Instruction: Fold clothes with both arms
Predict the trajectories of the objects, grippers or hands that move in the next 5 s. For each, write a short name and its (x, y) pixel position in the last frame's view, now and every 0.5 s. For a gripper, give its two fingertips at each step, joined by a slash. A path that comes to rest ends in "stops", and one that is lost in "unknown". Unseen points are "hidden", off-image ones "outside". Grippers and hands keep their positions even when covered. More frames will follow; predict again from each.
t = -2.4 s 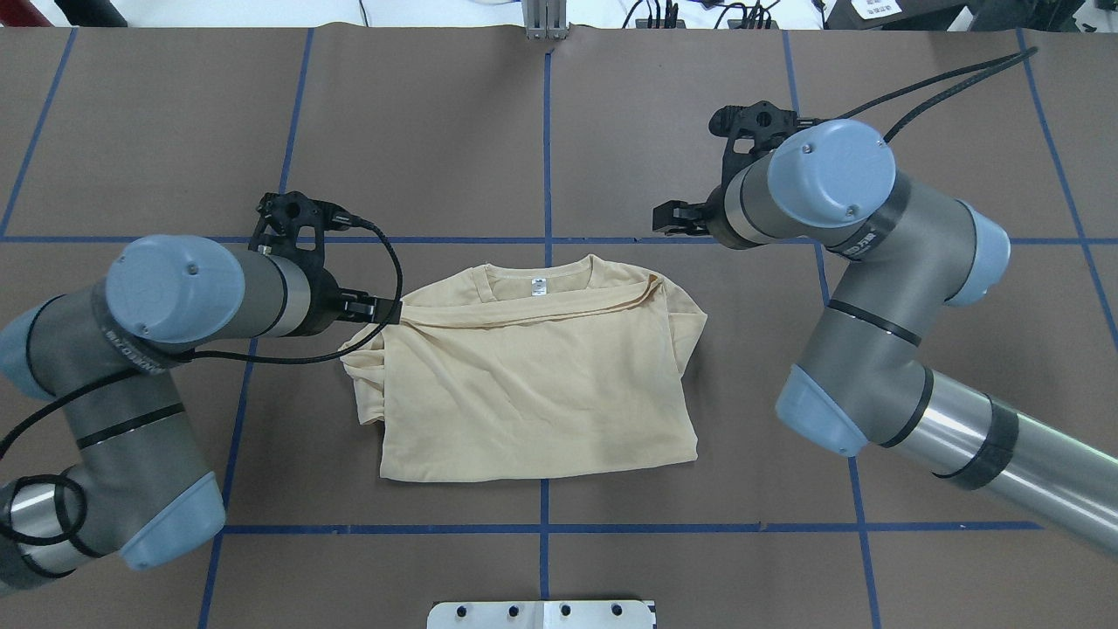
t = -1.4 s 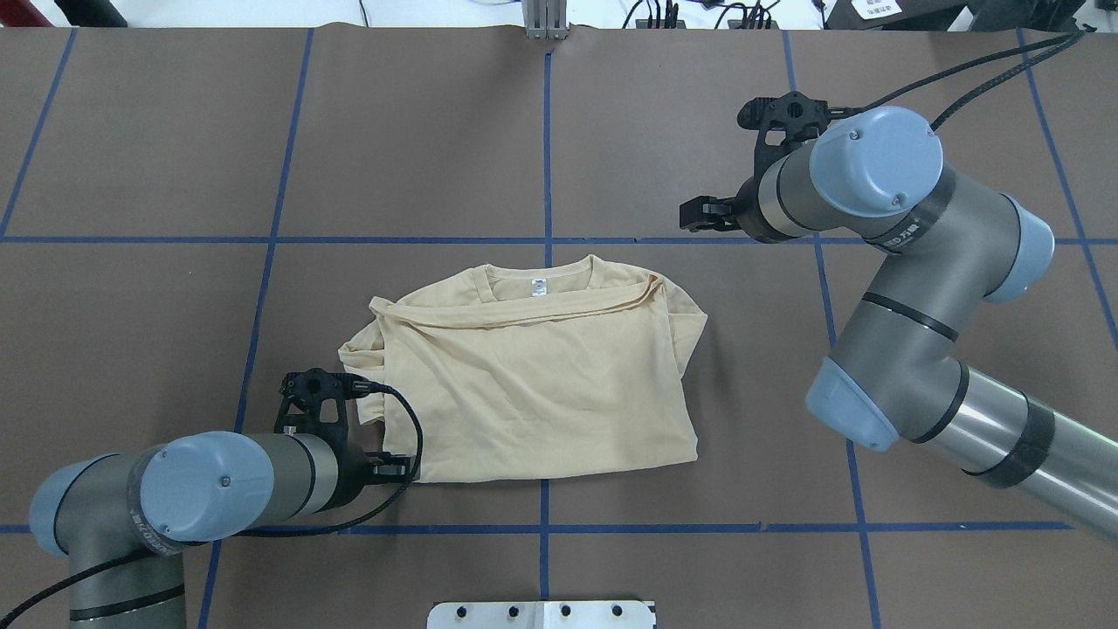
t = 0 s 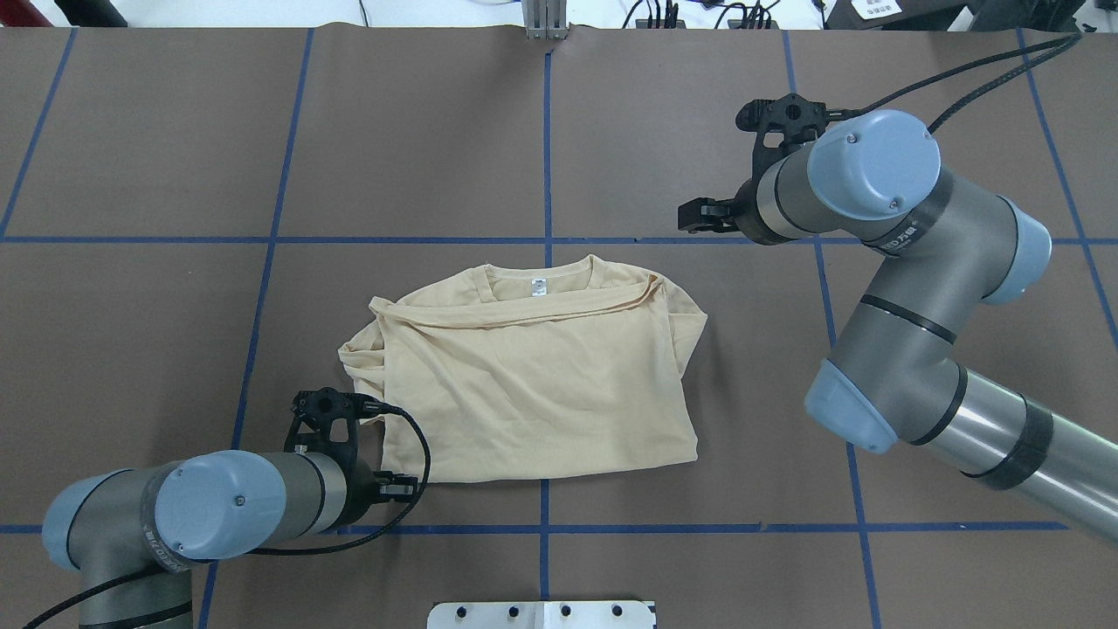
cream T-shirt: (531, 370) (531, 370) (530, 369) (515, 351) (467, 312) (452, 271) stops
robot's left gripper: (381, 479)/(411, 481) (390, 479)/(404, 480) (386, 445)/(387, 445) (333, 346)/(333, 346) (340, 200)/(340, 200) (396, 121)/(397, 121) (349, 122)/(372, 129) (307, 126)/(362, 145) stops
robot's right gripper: (694, 226)/(761, 227) (693, 226)/(761, 227) (693, 227)/(760, 228) (691, 230)/(758, 232) (687, 236)/(754, 237) (682, 240)/(749, 241) (646, 248)/(713, 253) (555, 253)/(618, 270) (528, 300)/(572, 312) (534, 316)/(565, 324) (545, 326)/(552, 328)

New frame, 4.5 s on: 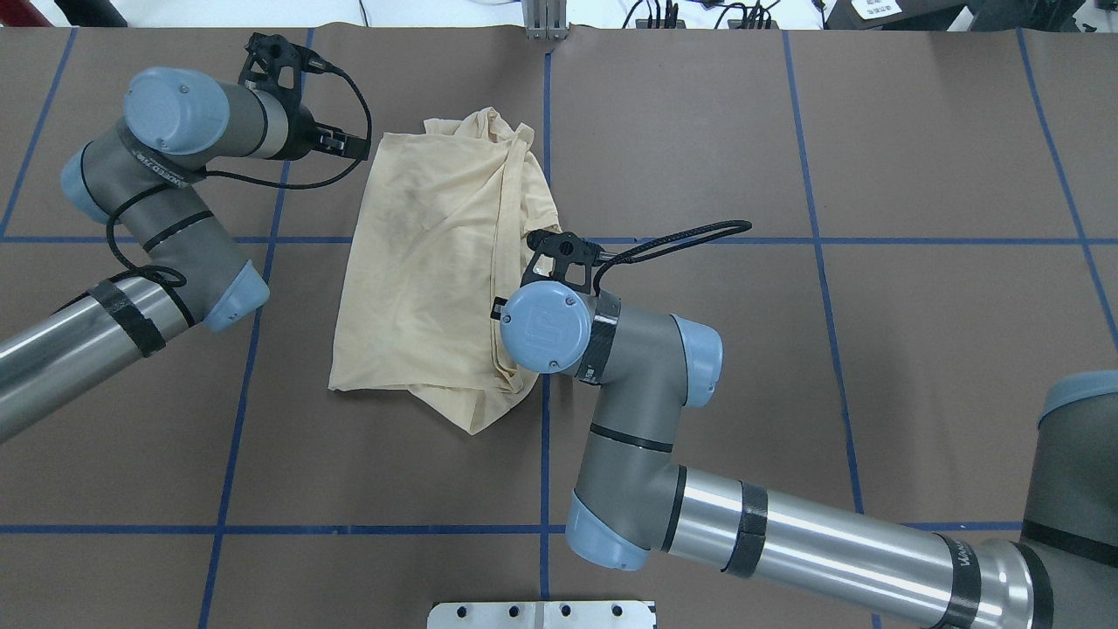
cream T-shirt: (451, 271) (451, 271) (463, 279) (521, 311) (528, 319) stops
robot's right gripper: (534, 316)/(565, 324) (545, 325)/(552, 327) (573, 335)/(574, 335) (640, 354)/(641, 354) (641, 375)/(641, 375) (634, 383)/(648, 385) (604, 335)/(661, 340) (559, 322)/(623, 324) (572, 335)/(634, 331) (601, 328)/(662, 317) (677, 318)/(739, 299)

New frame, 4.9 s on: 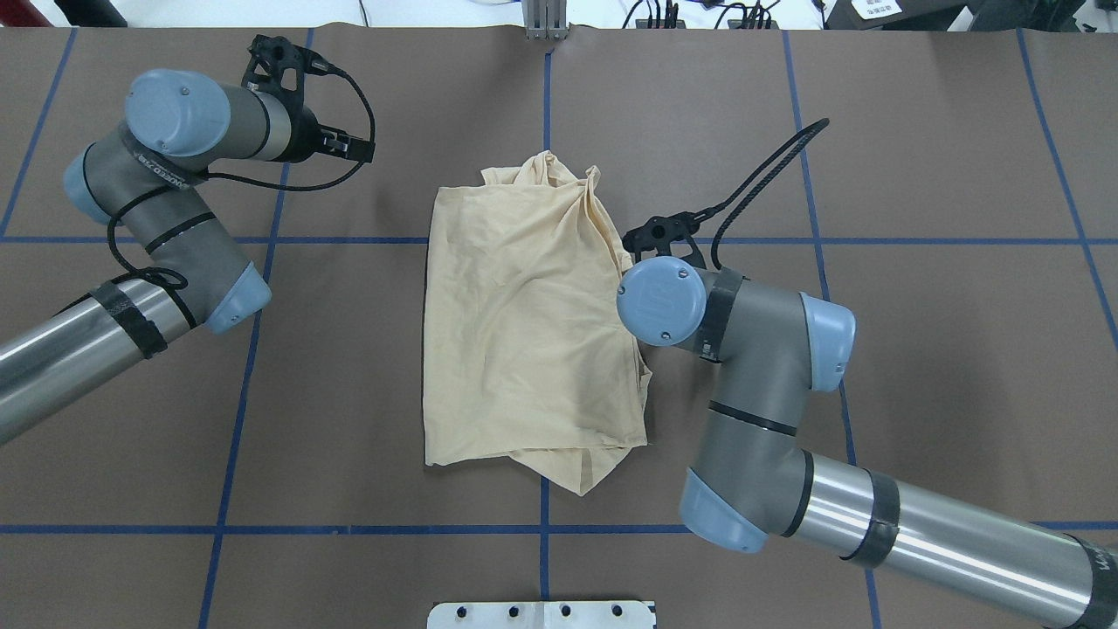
robot's left gripper: (316, 131)/(370, 150) (316, 132)/(370, 150) (315, 132)/(369, 151) (312, 134)/(366, 153) (312, 135)/(367, 153) (315, 134)/(369, 153) (325, 148)/(381, 161) (344, 256)/(406, 262) (385, 395)/(449, 397) (389, 433)/(451, 435) (414, 446)/(453, 448)
robot's right gripper: (665, 318)/(726, 299) (653, 309)/(718, 294) (578, 247)/(645, 240) (571, 218)/(632, 211) (596, 226)/(654, 217) (660, 213)/(718, 198) (661, 192)/(727, 182) (676, 222)/(749, 219) (654, 278)/(727, 282) (644, 298)/(717, 302) (645, 301)/(717, 304)

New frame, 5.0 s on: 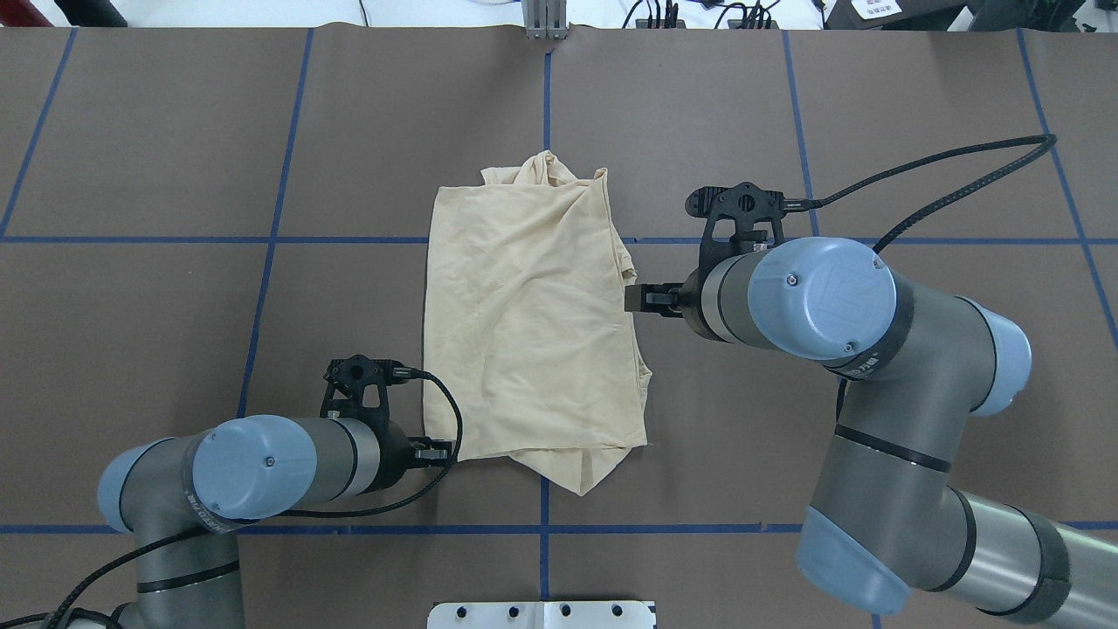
robot's left gripper: (415, 446)/(453, 448) (425, 447)/(454, 449) (433, 446)/(448, 447) (442, 447)/(443, 447) stops
robot's right gripper: (645, 301)/(717, 304) (645, 302)/(717, 305) (645, 310)/(718, 313) (632, 346)/(704, 350) (609, 407)/(673, 418) (611, 398)/(665, 404) (620, 387)/(660, 391) (625, 387)/(657, 390) (629, 387)/(646, 389) (629, 387)/(642, 388) (633, 390)/(635, 390)

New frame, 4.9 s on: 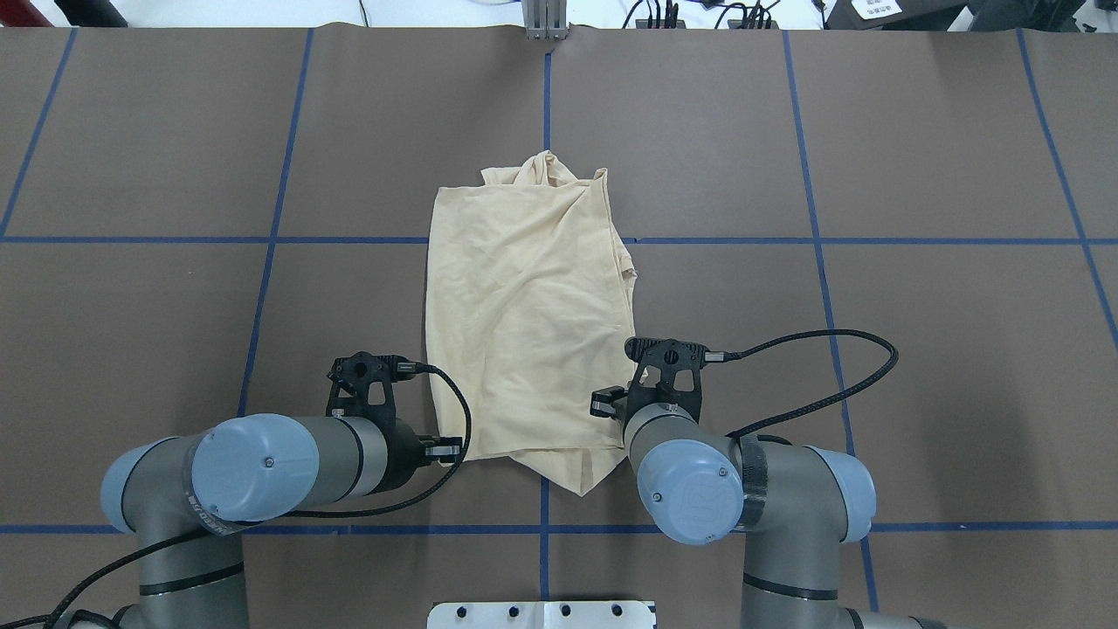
cream T-shirt: (533, 321) (536, 328) (557, 393) (563, 397) (562, 363) (555, 332) (555, 318) (556, 303) stops
robot's left gripper: (448, 446)/(449, 446) (450, 447)/(451, 447) (459, 491)/(460, 491) (451, 502)/(452, 502) (456, 414)/(457, 414) (453, 315)/(454, 315) (466, 252)/(466, 252) (470, 224)/(471, 224) (454, 217)/(489, 219) (379, 205)/(442, 220) (354, 197)/(416, 216)
robot's right gripper: (632, 389)/(635, 389) (632, 396)/(634, 396) (653, 471)/(655, 471) (668, 463)/(670, 462) (652, 381)/(654, 381) (647, 330)/(649, 330) (644, 296)/(645, 296) (656, 281)/(658, 281) (629, 271)/(664, 274) (577, 274)/(646, 279) (555, 318)/(616, 301)

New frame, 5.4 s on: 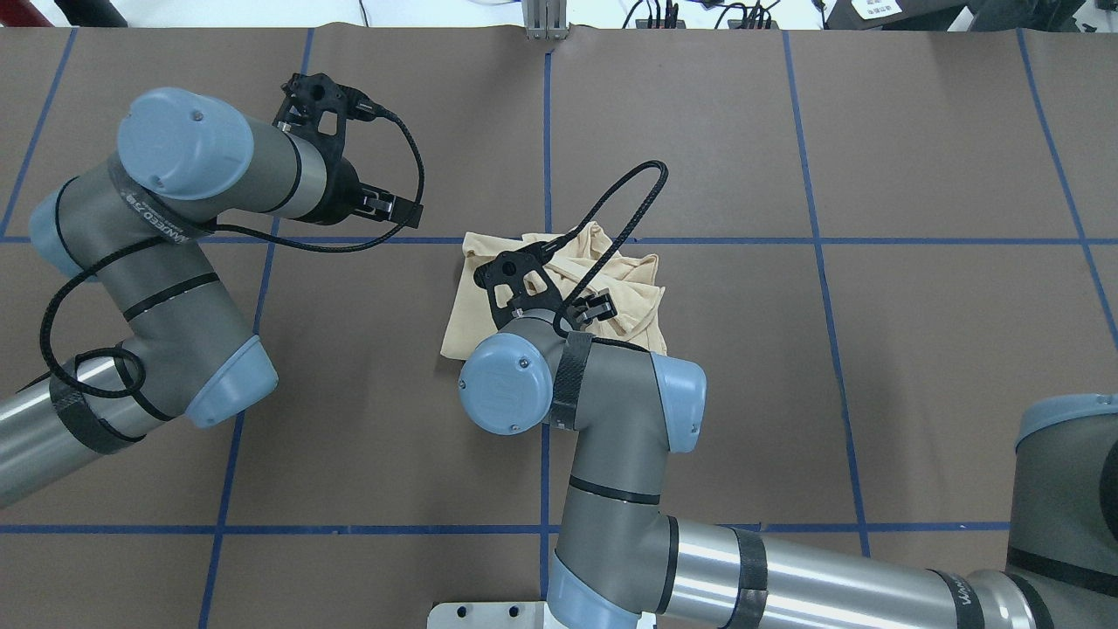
robot's left gripper: (352, 197)/(414, 216) (352, 197)/(414, 216) (352, 198)/(415, 216) (352, 197)/(415, 216) (351, 196)/(414, 215) (293, 211)/(365, 232) (140, 181)/(221, 217) outside outside outside outside
robot's right gripper: (547, 320)/(597, 300) (588, 283)/(591, 282) (616, 219)/(618, 218) (586, 203)/(620, 187) (573, 194)/(634, 171) (681, 191)/(752, 175) (862, 166)/(941, 144) outside outside outside outside

